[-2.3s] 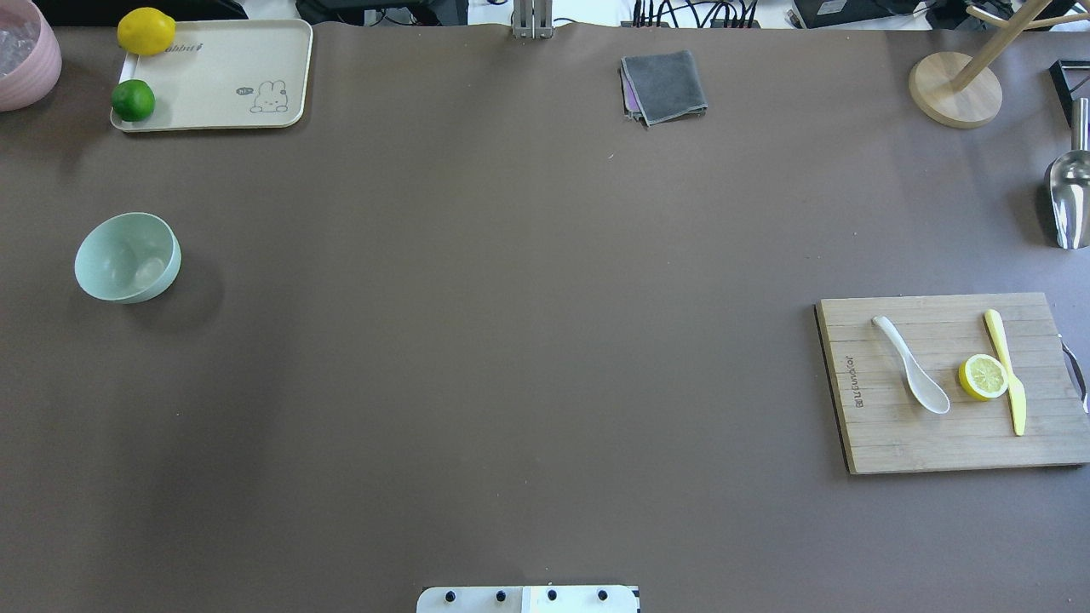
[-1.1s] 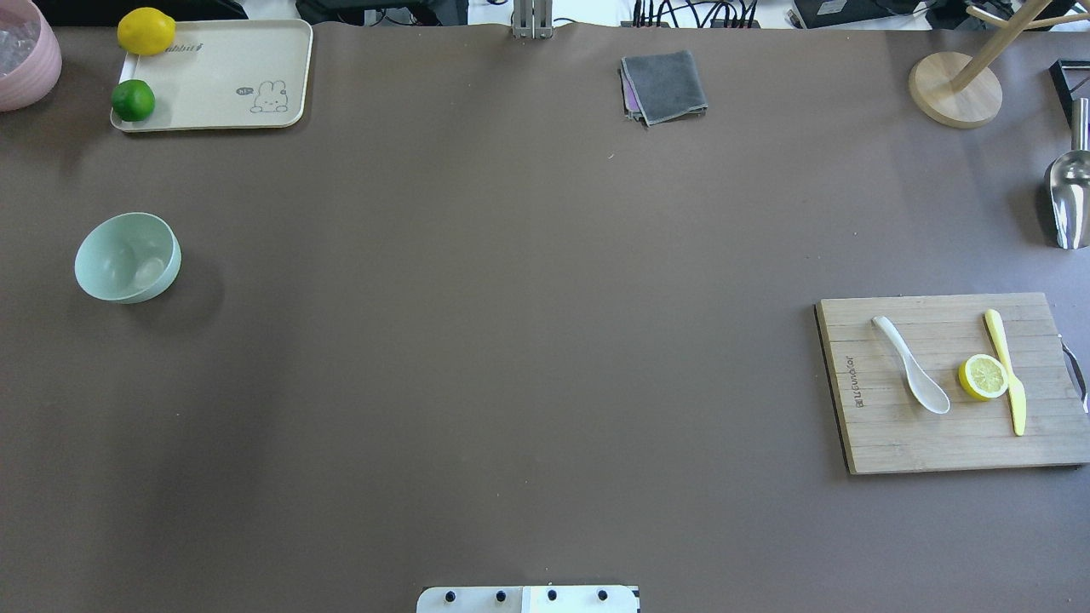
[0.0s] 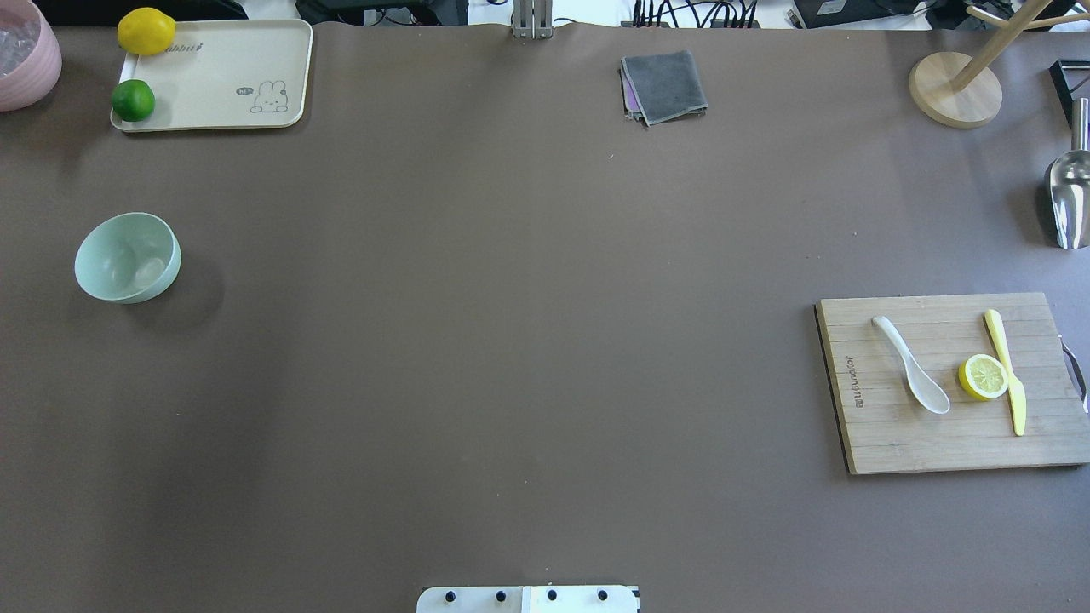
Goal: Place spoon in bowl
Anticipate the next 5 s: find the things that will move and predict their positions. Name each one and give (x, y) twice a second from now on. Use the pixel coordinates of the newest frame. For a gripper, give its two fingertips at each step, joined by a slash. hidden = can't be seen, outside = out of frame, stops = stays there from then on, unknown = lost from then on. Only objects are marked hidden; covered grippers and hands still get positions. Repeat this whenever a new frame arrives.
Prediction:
pale green bowl: (128, 257) (128, 257) (128, 257) (128, 257) (128, 257) (128, 257) (128, 257) (128, 257) (128, 257) (185, 223) (307, 149)
robot's left gripper: outside outside outside outside outside outside/(18, 216) (29, 240)/(83, 247) (58, 256)/(108, 263) (88, 263)/(98, 265) (142, 238)/(144, 237) (264, 168)/(267, 167)
robot's right gripper: outside outside outside outside outside outside outside (1027, 217)/(1082, 203) (1001, 223)/(1054, 210) (992, 224)/(1045, 209) (957, 232)/(1013, 222)

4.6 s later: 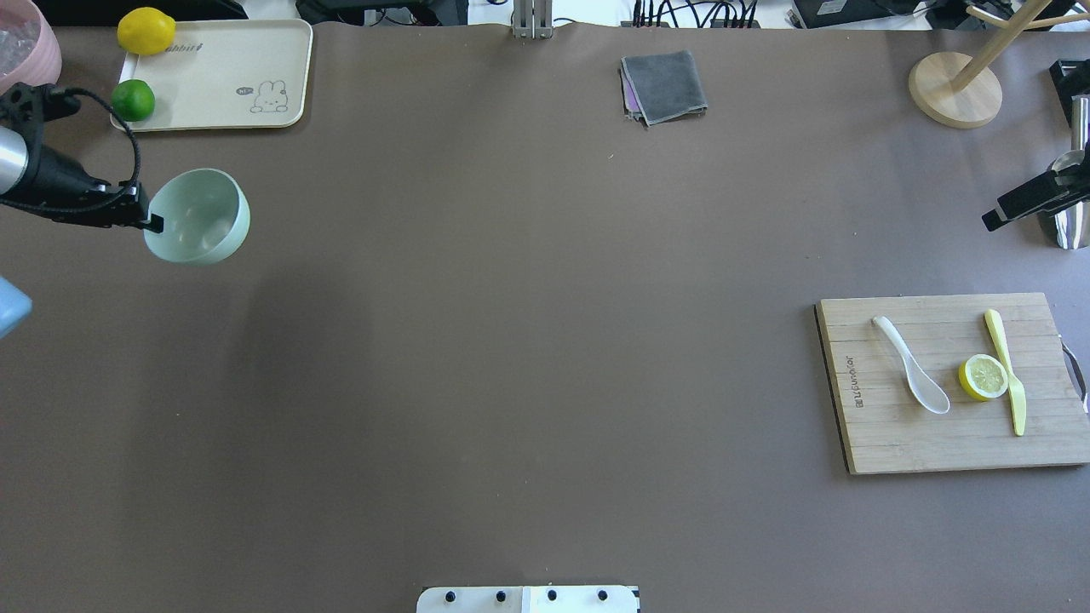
pale green bowl: (196, 216) (336, 164) (482, 242) (500, 271) (514, 305) (517, 317) stops
white ceramic spoon: (916, 370) (916, 370) (916, 370) (916, 370) (916, 370) (916, 370) (916, 370) (916, 370) (916, 370) (877, 343) (833, 314)
robot's left gripper: (159, 225)/(161, 224) (295, 170)/(298, 169) (435, 258)/(438, 257) (460, 293)/(462, 293) (468, 317)/(471, 316) (460, 306)/(494, 302) (426, 267)/(491, 253) (409, 251)/(474, 239) (407, 249)/(472, 237) (403, 250)/(468, 239) (364, 226)/(429, 221)
robot's right gripper: (988, 224)/(1041, 210) (950, 235)/(1006, 226) (908, 257)/(961, 241) (884, 284)/(935, 265) (881, 289)/(932, 269) (877, 290)/(928, 270) (867, 309)/(917, 287) (876, 336)/(924, 315) (878, 351)/(914, 335) (884, 348)/(894, 344) (859, 322)/(869, 318)

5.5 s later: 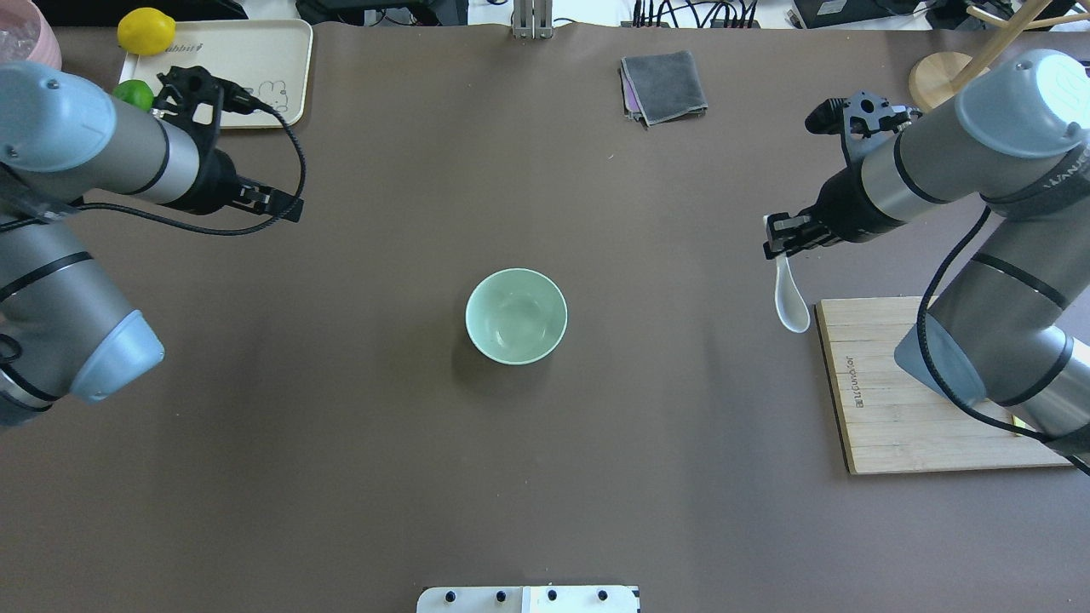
white ceramic spoon: (787, 283) (687, 262) (586, 242) (543, 255) (519, 286) (500, 310) stops
robot's left gripper: (234, 192)/(296, 211) (91, 193)/(156, 210) (3, 211)/(73, 229) outside/(55, 223) outside/(60, 225) outside/(60, 226) outside/(61, 227) outside/(17, 224) outside outside outside
robot's right gripper: (771, 258)/(783, 257) (672, 206)/(683, 204) (569, 205)/(581, 203) (526, 226)/(538, 224) (505, 261)/(517, 259) (480, 282)/(493, 281) (483, 226)/(538, 220) (638, 159)/(701, 147) (931, 178)/(991, 155) outside outside

